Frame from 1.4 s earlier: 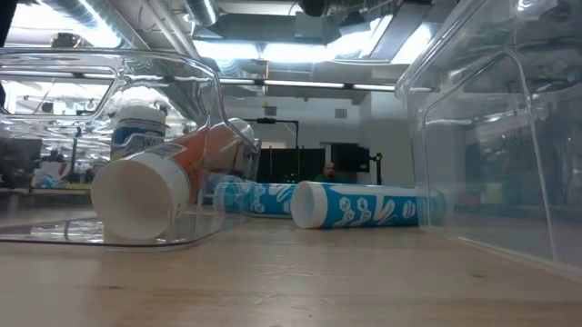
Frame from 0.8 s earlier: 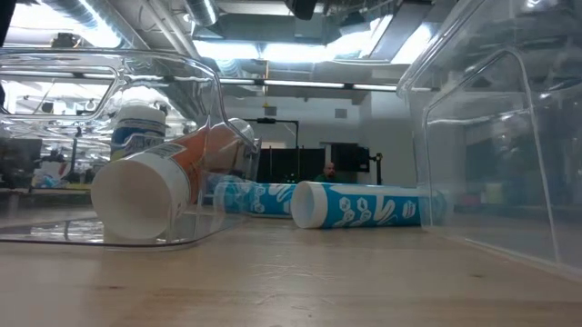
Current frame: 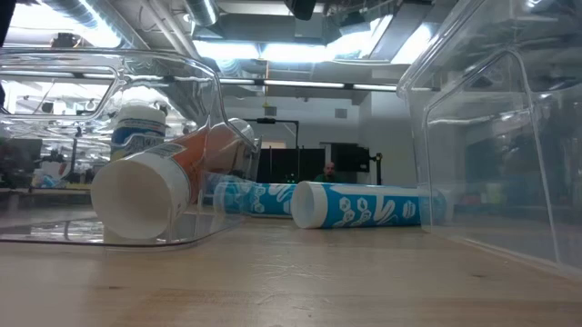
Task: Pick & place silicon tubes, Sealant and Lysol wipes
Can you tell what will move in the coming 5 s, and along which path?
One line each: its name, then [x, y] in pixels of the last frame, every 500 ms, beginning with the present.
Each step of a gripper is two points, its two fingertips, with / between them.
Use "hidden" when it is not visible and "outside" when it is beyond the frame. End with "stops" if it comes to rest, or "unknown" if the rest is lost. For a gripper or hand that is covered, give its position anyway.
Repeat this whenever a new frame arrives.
translucent plastic tub: [521, 141] [507, 146] [492, 151] [464, 156] [432, 162] stops
robot's right gripper: outside/[558, 57] outside outside [512, 45]/[493, 110] [432, 63]/[426, 113] [495, 126]/[485, 159] [497, 140]/[491, 170] [480, 82]/[455, 119] [506, 127]/[477, 164] [509, 157]/[475, 177] [510, 159]/[474, 175]

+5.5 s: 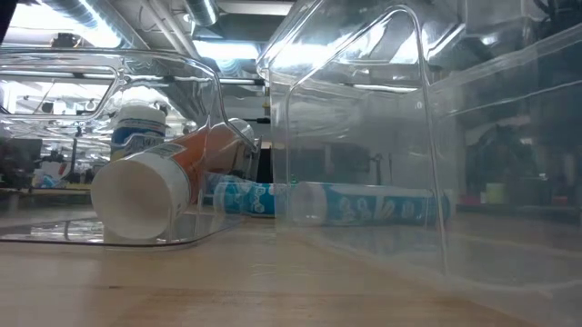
translucent plastic tub: [432, 162] [432, 162] [432, 160] [432, 158] [433, 155] [440, 149] [447, 143] [451, 141] [455, 141] [459, 140] [462, 138]
blue and white silicone tube: hidden hidden hidden hidden [433, 84] [442, 94] [456, 108] [481, 125] [500, 128] [517, 129] [525, 129]
robot's left gripper: outside outside [428, 22]/outside [410, 58]/[443, 22] [405, 94]/[439, 66] [420, 120]/[456, 87] [423, 121]/[461, 85] [432, 125]/[470, 87] [458, 134]/[498, 90] [473, 137]/[515, 90] [468, 135]/[523, 92]

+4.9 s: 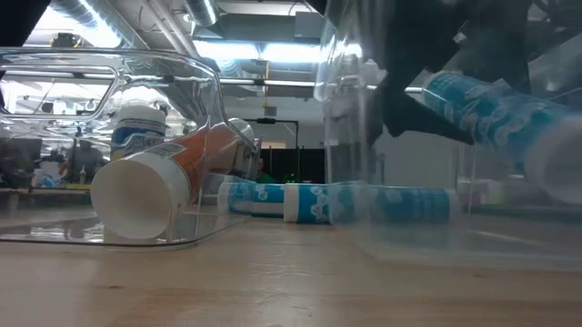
translucent plastic tub: [461, 138] [466, 137] [472, 136] [474, 139] [476, 142] stops
blue and white silicone tube: [523, 132] [533, 119] [544, 107] [520, 135] [488, 173] [456, 211] stops
robot's left gripper: [469, 135]/[520, 91] [485, 124]/[557, 67] [494, 104]/[576, 63] [504, 105]/outside [488, 75]/[557, 53] [471, 40]/[535, 7] [414, 21]/outside outside outside [335, 43]/[353, 38] [315, 77]/[327, 74]

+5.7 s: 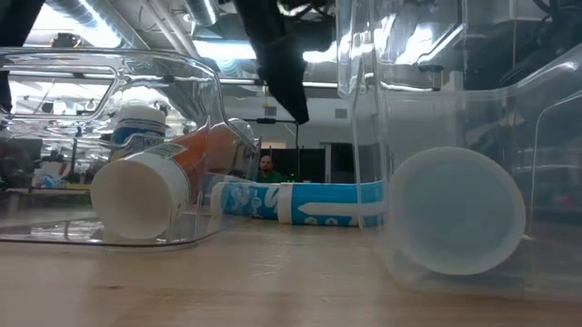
blue and white silicone tube: [286, 202] [286, 202] [286, 202] [286, 202] [286, 202] [286, 202] [286, 202] [286, 202] [283, 202] [286, 202] [296, 169]
clear plastic bin with handle slot: [114, 148] [109, 146] [105, 145] [100, 143] [95, 142] stops
orange and white sealant tube: [167, 179] [159, 180] [151, 180] [142, 181] [134, 182] stops
robot's left gripper: [302, 124]/[304, 123] [304, 152]/[304, 151] [278, 166]/[278, 161] [218, 166]/[211, 162] [266, 159]/[260, 159] [269, 172]/[258, 171] [268, 181]/[256, 182] [269, 211]/[256, 219] [266, 220]/[257, 224] [268, 218]/[262, 222] [268, 187]/[268, 190]

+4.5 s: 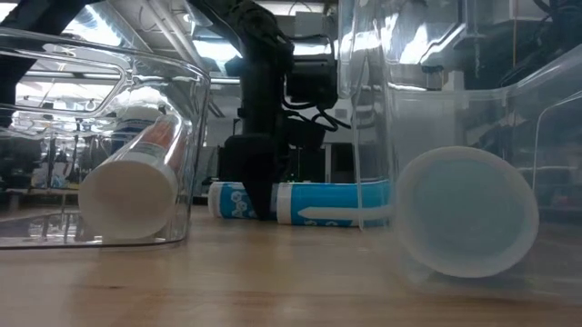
blue and white silicone tube: [286, 202] [296, 169] [307, 116] [320, 65] hidden hidden hidden hidden hidden [430, 25] [429, 36]
robot's left gripper: [268, 218]/[262, 222] [268, 187]/[268, 190] [285, 136]/[293, 134] [335, 66]/[348, 52] [372, 21]/outside outside outside outside [404, 14]/outside [441, 46]/[481, 3] [441, 75]/[488, 29]

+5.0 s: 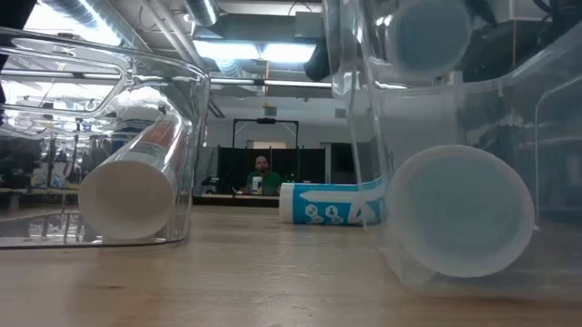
translucent plastic tub: [476, 146] [460, 146] stops
blue and white silicone tube: [460, 211] [414, 210] [414, 210] [414, 210] [413, 210] [413, 209] [418, 209] [422, 213] stops
blue and white silicone tube: [429, 36] [414, 7] [411, 17] [408, 28] [417, 35] [434, 51] [434, 86] [421, 109] stops
robot's left gripper: [441, 75]/[488, 29] [419, 51]/[467, 5] [413, 48]/[463, 6] [397, 77]/[447, 45] [398, 68]/[458, 25] [409, 93]/[471, 52] [403, 104]/[478, 58] [421, 88]/[492, 39] [487, 29]/outside [364, 18]/outside [295, 49]/[292, 45]

